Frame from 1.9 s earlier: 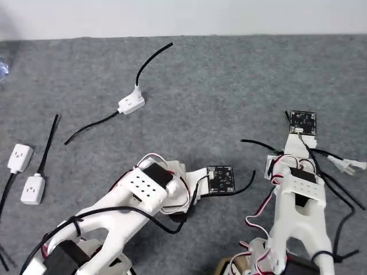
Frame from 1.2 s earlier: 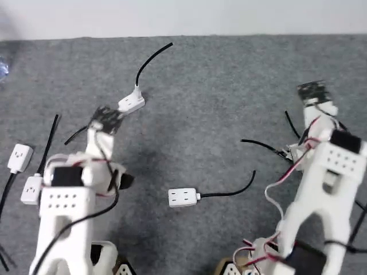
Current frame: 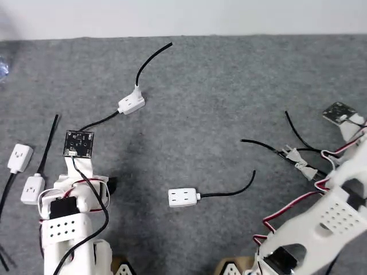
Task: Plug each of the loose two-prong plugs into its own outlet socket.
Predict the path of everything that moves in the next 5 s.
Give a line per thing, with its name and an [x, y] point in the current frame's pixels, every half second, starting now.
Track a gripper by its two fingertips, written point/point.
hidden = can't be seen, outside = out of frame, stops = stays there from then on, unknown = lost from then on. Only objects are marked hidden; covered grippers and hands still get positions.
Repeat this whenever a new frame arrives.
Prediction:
left gripper: [88, 177]/[116, 179] [97, 178]/[126, 182] [97, 178]/[126, 182] [98, 178]/[126, 182] [98, 178]/[126, 182] [98, 179]/[127, 183] [98, 179]/[127, 183] [102, 179]/[130, 184] stops
right gripper: [333, 159]/[346, 170] [331, 160]/[345, 171] [333, 160]/[340, 167] [330, 159]/[336, 165] [314, 154]/[321, 158] [299, 149]/[306, 152] [272, 143]/[287, 143] [293, 157]/[306, 156] [300, 173]/[308, 161] [298, 179]/[295, 163] [292, 187]/[281, 173]

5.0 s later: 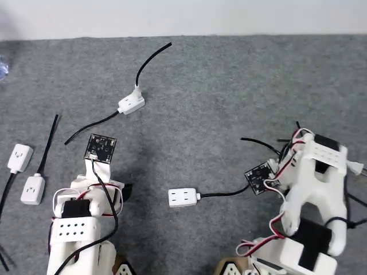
white two-prong plug with black cord: hidden hidden hidden [288, 182] hidden hidden [219, 171] [220, 167] [221, 164] stops
right gripper: [292, 187]/[281, 173] [293, 188]/[281, 176] [291, 186]/[283, 179] [284, 179]/[278, 172] [244, 168]/[241, 159] [224, 175]/[222, 165] [222, 175]/[220, 166] [223, 172]/[222, 163] [225, 169]/[223, 159] stops

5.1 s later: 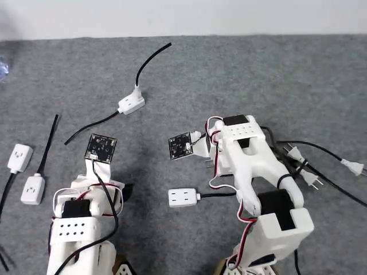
white two-prong plug with black cord: [220, 163] [220, 163] [220, 164] [204, 171] [199, 169] [194, 167] [190, 165] [190, 163] hidden hidden hidden
left gripper: [104, 179]/[133, 184] [104, 179]/[133, 184] [104, 179]/[133, 184] [147, 159]/[178, 166] [145, 156]/[177, 161] [143, 153]/[175, 157] [142, 151]/[174, 154] [141, 150]/[172, 153] [141, 152]/[172, 156] [146, 157]/[177, 164] [144, 156]/[176, 163]
right gripper: [224, 168]/[222, 159] [223, 168]/[221, 159] [223, 169]/[221, 160] [206, 175]/[205, 166] [201, 174]/[200, 164] [196, 172]/[196, 163] [192, 170]/[192, 160] [192, 167]/[192, 157] [191, 167]/[191, 157] [189, 172]/[190, 162] [193, 173]/[194, 163]

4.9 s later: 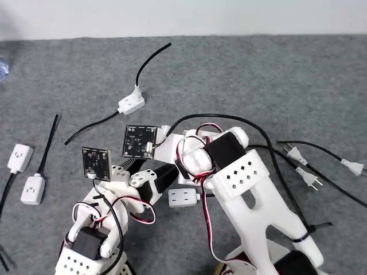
left gripper: [146, 157]/[178, 165] [134, 152]/[168, 157] [133, 151]/[169, 156] [132, 152]/[168, 157] [132, 153]/[166, 160] [129, 150]/[164, 156] [130, 150]/[166, 156] [133, 151]/[167, 157] [134, 152]/[168, 158] [120, 156]/[152, 158] [89, 167]/[116, 163]
right gripper: [193, 173]/[193, 163] [196, 171]/[197, 161] [196, 169]/[197, 159] [193, 169]/[195, 159] [186, 172]/[188, 163] [184, 170]/[186, 160] [185, 170]/[186, 160] [185, 170]/[187, 160] [186, 170]/[187, 160] [182, 171]/[184, 161] [175, 173]/[175, 163]

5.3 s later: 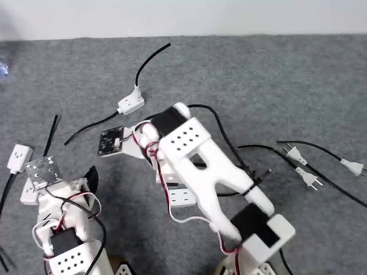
white outlet socket with black cord: [183, 197] [183, 197] [183, 197] [183, 198] [182, 199] hidden [188, 227] [190, 231] [192, 234] stops
left gripper: [70, 174]/[94, 166] [59, 179]/[84, 171] [59, 179]/[85, 171] [59, 179]/[85, 171] [59, 179]/[85, 171] [59, 179]/[85, 171] [59, 179]/[85, 171] [59, 179]/[85, 171] [56, 179]/[81, 171] [50, 180]/[75, 171] [52, 180]/[77, 171]
right gripper: [171, 174]/[170, 164] [173, 184]/[171, 174] [174, 191]/[171, 182] [172, 194]/[170, 185] [170, 198]/[168, 188] [164, 210]/[161, 198] [167, 209]/[162, 193] [181, 212]/[171, 197] [192, 226]/[177, 213] [195, 235]/[180, 221] [196, 240]/[183, 225]

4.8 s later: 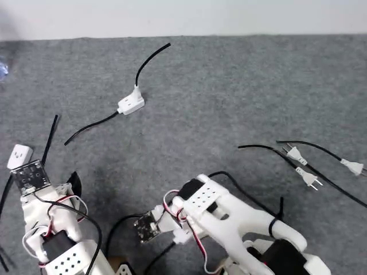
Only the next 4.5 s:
white outlet socket with black cord: [188, 233] [192, 238] [177, 190] [178, 185] [177, 180] stops
white two-prong plug with black cord: hidden hidden [158, 217] [158, 217] [158, 217] [158, 217] [158, 217] [149, 214] [164, 176] [212, 152]
left gripper: [50, 180]/[75, 171] [54, 178]/[80, 170] [54, 178]/[80, 170] [54, 178]/[80, 170] [36, 178]/[60, 164] [8, 191]/[28, 168] [0, 198]/[15, 173] [2, 196]/[19, 171] stops
right gripper: [195, 238]/[182, 224] [198, 242]/[186, 227] [181, 198]/[179, 180] [183, 193]/[182, 176] [183, 189]/[182, 170] [178, 195]/[175, 174] [159, 224]/[155, 206] [154, 220]/[152, 210] [171, 184]/[173, 175] [215, 161]/[222, 155]

